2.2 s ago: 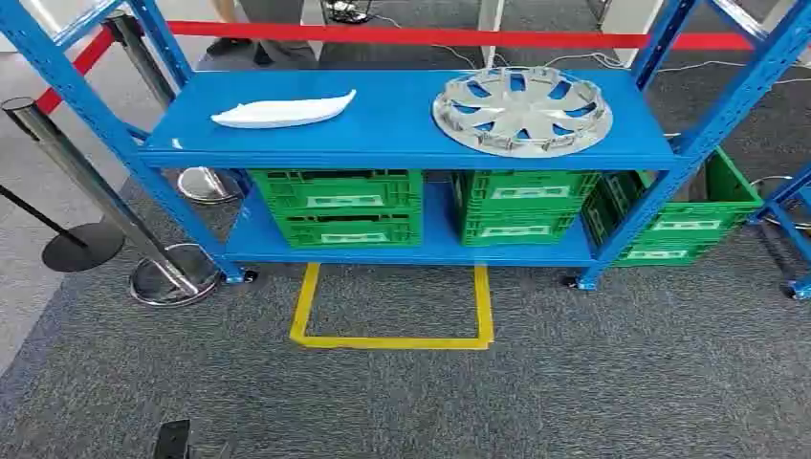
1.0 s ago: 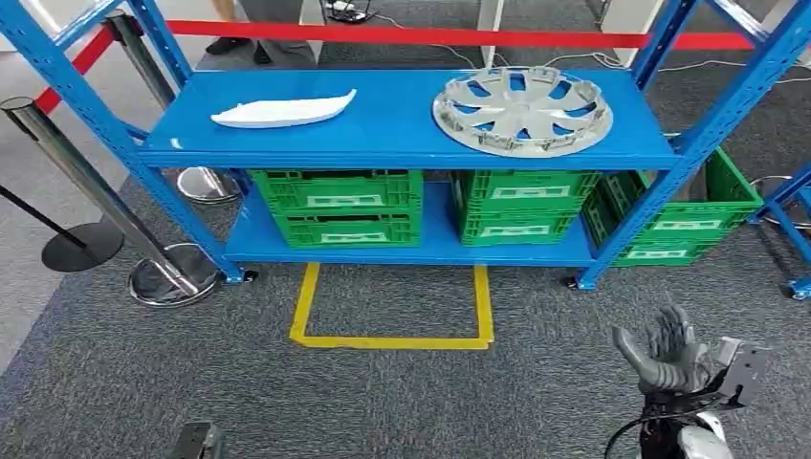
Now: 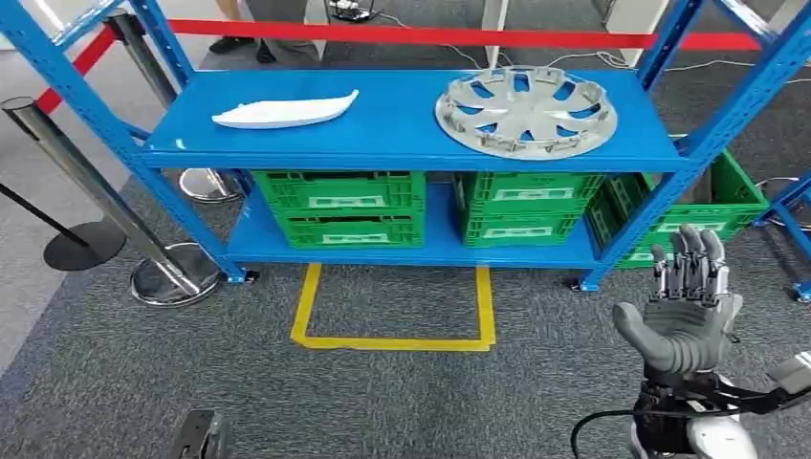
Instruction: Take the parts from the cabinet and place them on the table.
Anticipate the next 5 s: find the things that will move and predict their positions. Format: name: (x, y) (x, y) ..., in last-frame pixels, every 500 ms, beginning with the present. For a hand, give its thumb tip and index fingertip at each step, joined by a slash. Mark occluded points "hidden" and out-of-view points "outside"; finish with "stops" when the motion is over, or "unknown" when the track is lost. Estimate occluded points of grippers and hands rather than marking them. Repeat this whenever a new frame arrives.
silver plastic hubcap: (526, 113) (528, 116) (530, 119) (534, 125) (547, 139) (560, 153) (572, 171) (578, 187) (576, 198) (559, 197) (574, 200)
right robot hand: (620, 307)/(658, 249) (623, 291)/(645, 241) (627, 276)/(632, 233) (629, 264)/(621, 227) (625, 263)/(615, 229) (621, 263)/(608, 230) (622, 263)/(608, 229) (623, 263)/(609, 227) (623, 262)/(611, 226) (617, 262)/(603, 226) (584, 260)/(561, 223)

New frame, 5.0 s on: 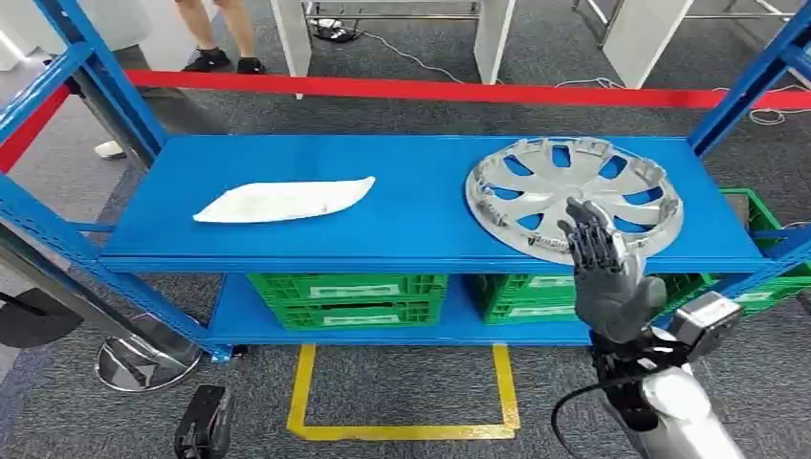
silver plastic hubcap: (574, 200) (560, 203) (572, 209) (578, 213) (580, 217) (558, 214) (579, 220) (578, 224) (580, 236) (571, 248) (573, 257)
right robot hand: (584, 260)/(561, 223) (576, 253)/(552, 216) (567, 255)/(542, 220) (563, 260)/(538, 224) (560, 264)/(535, 228) (563, 256)/(539, 222) (555, 257)/(528, 221) (554, 255)/(527, 219) (554, 256)/(528, 220) (543, 257)/(538, 217) (494, 259)/(541, 204)

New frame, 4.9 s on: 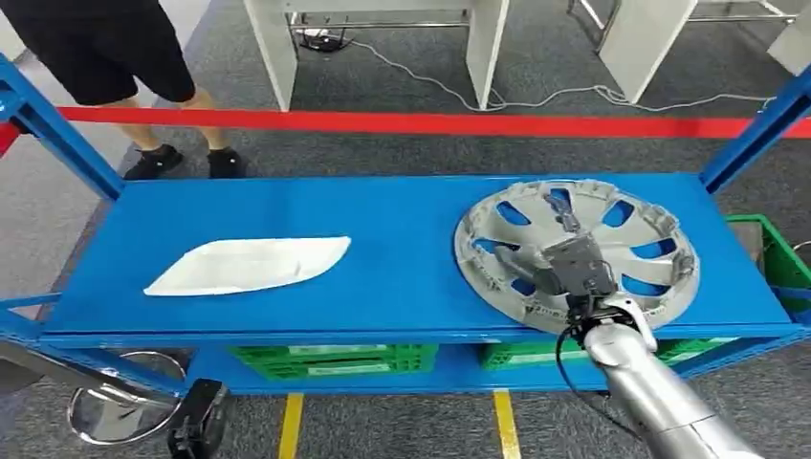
silver plastic hubcap: (577, 257) (558, 257) (567, 260) (574, 261) (569, 260) (576, 260) (585, 259) (598, 254) (598, 251) (602, 249) (612, 240)
right robot hand: (497, 251)/(545, 199) (482, 292)/(523, 226) (469, 305)/(508, 236) (461, 315)/(496, 243) (474, 316)/(501, 246) (484, 307)/(511, 245) (502, 299)/(530, 244) (547, 297)/(576, 244) (561, 302)/(591, 255) (573, 306)/(599, 262) (573, 304)/(591, 265)
left robot hand: (222, 422)/(227, 394) (228, 425)/(233, 397) (228, 425)/(233, 397) (238, 426)/(242, 396) (246, 429)/(249, 400) (248, 430)/(251, 401) (249, 431)/(252, 402) (245, 432)/(248, 403) (240, 436)/(242, 408) stops

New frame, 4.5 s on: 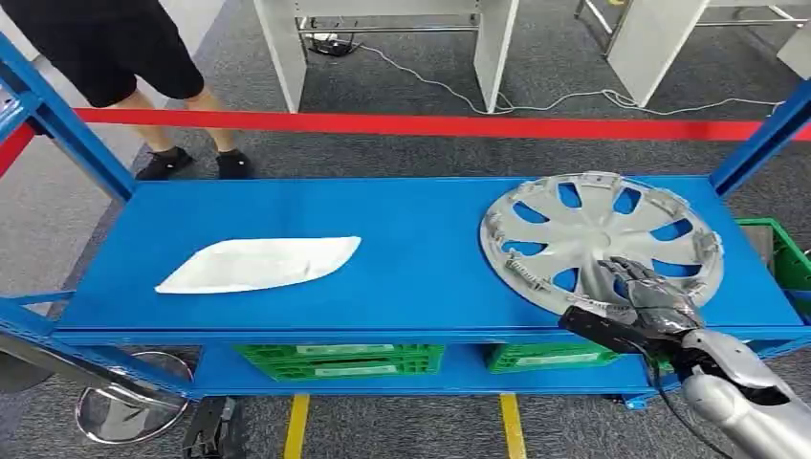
silver plastic hubcap: (602, 249) (612, 240) (622, 232) (633, 227) (643, 226) (646, 225) (649, 220) (651, 210) (651, 204) (645, 203) (639, 202)
right robot hand: (573, 306)/(599, 262) (573, 304)/(591, 265) (574, 302)/(583, 268) stops
left robot hand: (238, 437)/(241, 410) (240, 437)/(242, 410) (241, 437)/(244, 410) (243, 436)/(245, 408) (246, 433)/(247, 405) (256, 426)/(247, 403) (272, 409)/(240, 401) (278, 421)/(235, 403) (286, 427)/(238, 399) stops

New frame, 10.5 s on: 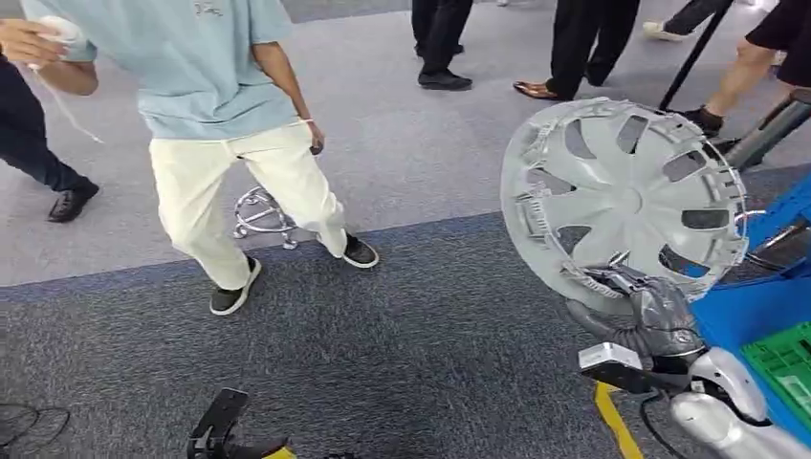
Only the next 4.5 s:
silver plastic hubcap: (623, 205) (658, 177) (666, 170) (672, 167) (673, 162) (678, 161) (675, 174) (692, 181) (702, 172) (710, 169)
right robot hand: (569, 304)/(585, 270) (589, 289)/(604, 255) (595, 282)/(610, 246) (600, 279)/(617, 247) (594, 278)/(616, 246) (594, 278)/(621, 247) (597, 285)/(621, 250) (612, 293)/(630, 261) (617, 288)/(637, 255) (621, 284)/(642, 252)

